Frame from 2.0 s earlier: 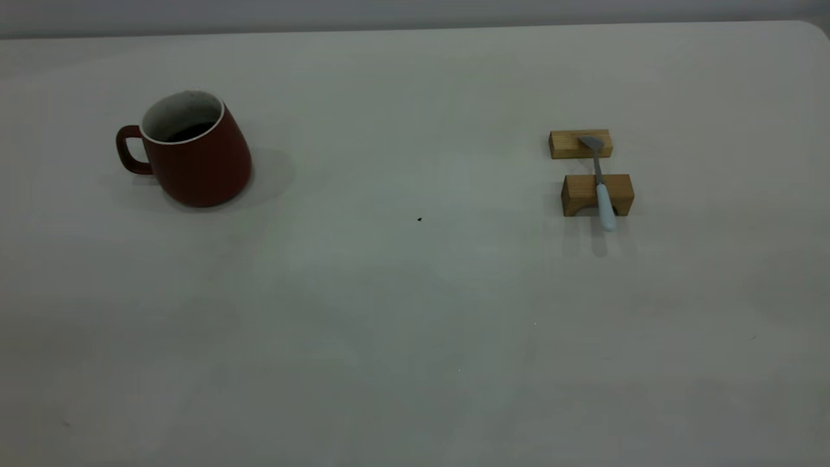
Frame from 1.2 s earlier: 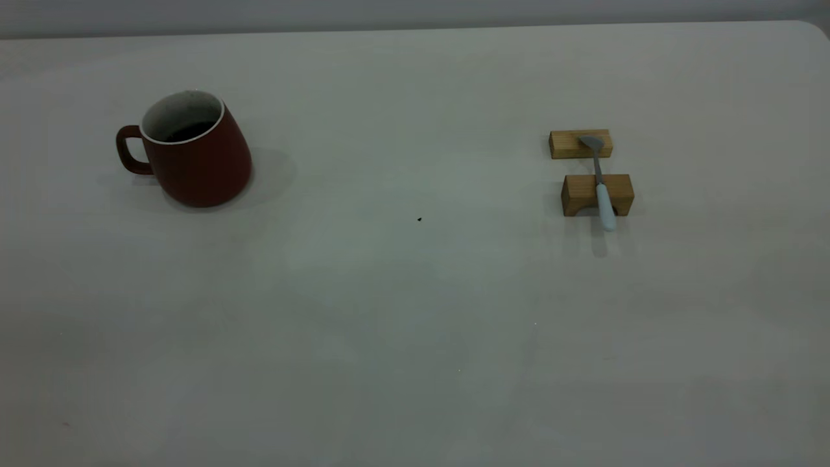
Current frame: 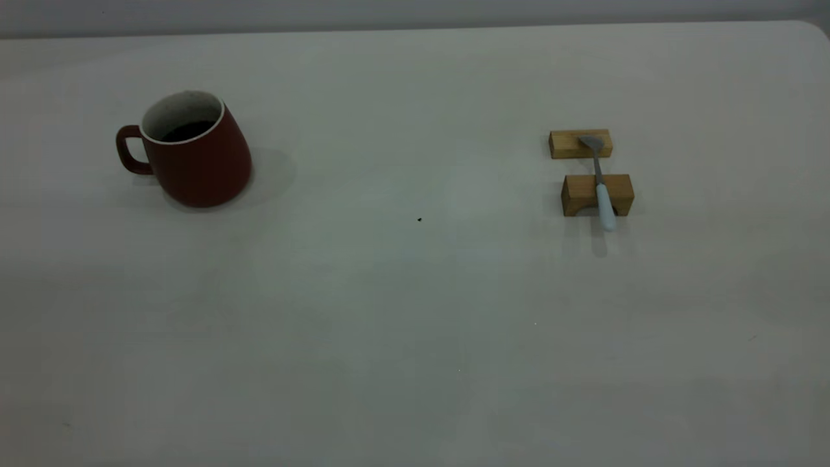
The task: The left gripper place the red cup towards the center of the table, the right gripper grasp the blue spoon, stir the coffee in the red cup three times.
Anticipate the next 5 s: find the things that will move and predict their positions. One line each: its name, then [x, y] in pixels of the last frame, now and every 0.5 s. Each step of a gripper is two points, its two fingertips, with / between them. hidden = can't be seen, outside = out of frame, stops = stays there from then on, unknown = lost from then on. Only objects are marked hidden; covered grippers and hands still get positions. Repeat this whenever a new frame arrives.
red cup: [191, 148] [191, 148] [191, 148] [191, 148] [194, 148] [209, 149] [224, 149] [285, 149] [345, 149] [359, 149] [359, 149]
robot's left gripper: outside outside outside/[51, 62] [97, 76]/[108, 110] [119, 119]/[120, 154] [131, 129]/[131, 164] [180, 133]/[176, 169] [279, 128]/[277, 166] [321, 123]/[323, 162] outside outside

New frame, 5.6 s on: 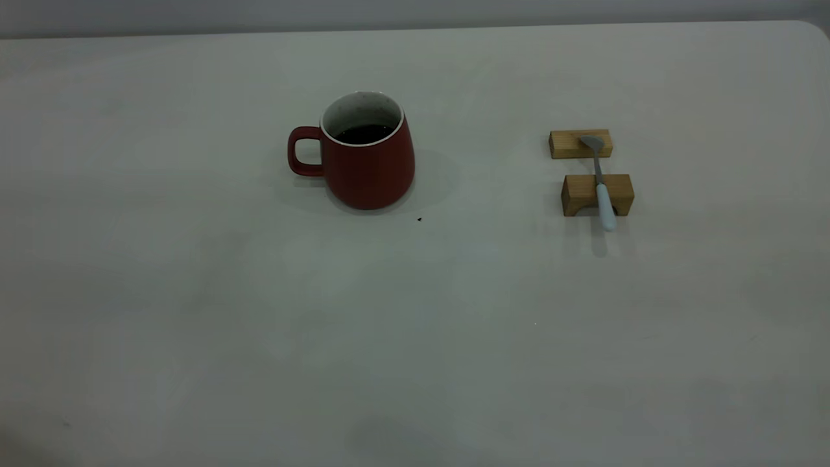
blue-handled spoon: [600, 183] [600, 183] [600, 183] [600, 183] [600, 183] [600, 183] [600, 183] [600, 183] [603, 183] [609, 183] [594, 149]
robot's right gripper: outside outside outside outside outside [734, 62]/[794, 70] [602, 175]/[656, 178] [592, 195]/[647, 192] [582, 219]/[635, 215] [590, 231]/[624, 228] [615, 202]/[626, 201]

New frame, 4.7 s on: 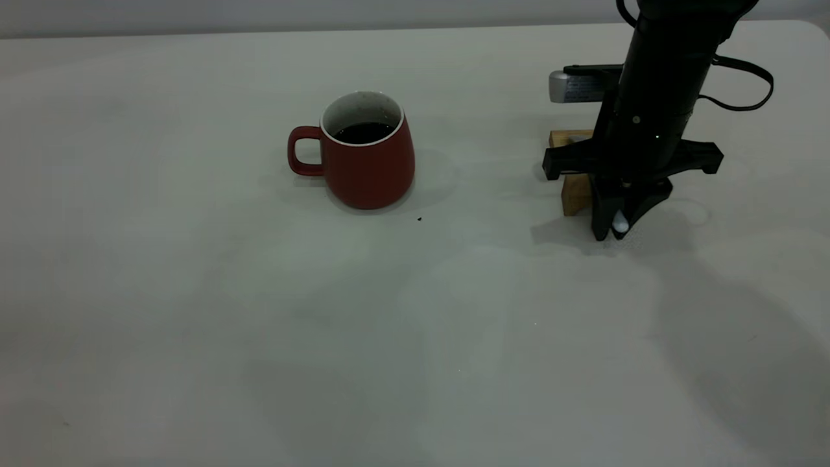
blue-handled spoon: [611, 183] [556, 117] [432, 34] [369, 16] [357, 42] [360, 81] [363, 81] [372, 88] [362, 92] stops
robot's right gripper: [602, 231]/[614, 230] [597, 156]/[609, 157] [362, 37]/[371, 51] outside outside [324, 47]/[323, 55] [287, 64]/[287, 72] [341, 51]/[341, 59] [320, 64]/[319, 71] [322, 59]/[320, 67] [316, 86]/[318, 94]

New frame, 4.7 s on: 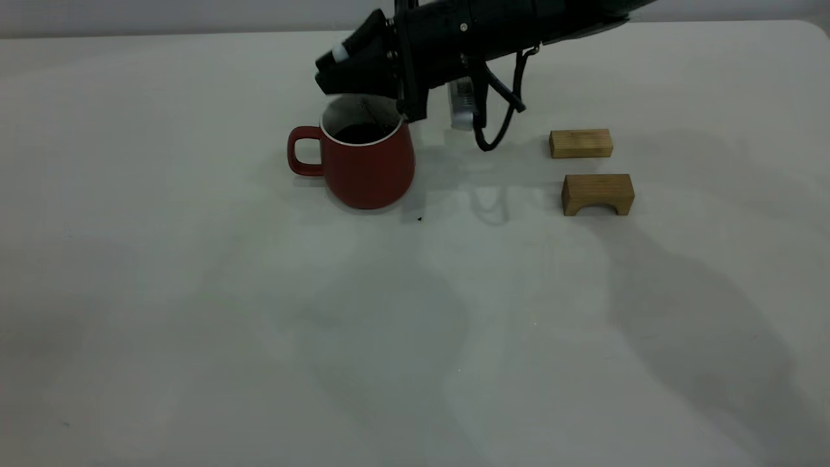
blue-handled spoon: [362, 100] [357, 85] [353, 79] [356, 102] [359, 124] [361, 136] stops
robot's right gripper: [323, 73]/[323, 82] [301, 39]/[300, 47] [312, 32]/[311, 41] [309, 46]/[309, 56] [307, 48]/[312, 79] [320, 37]/[357, 93] outside outside outside outside outside

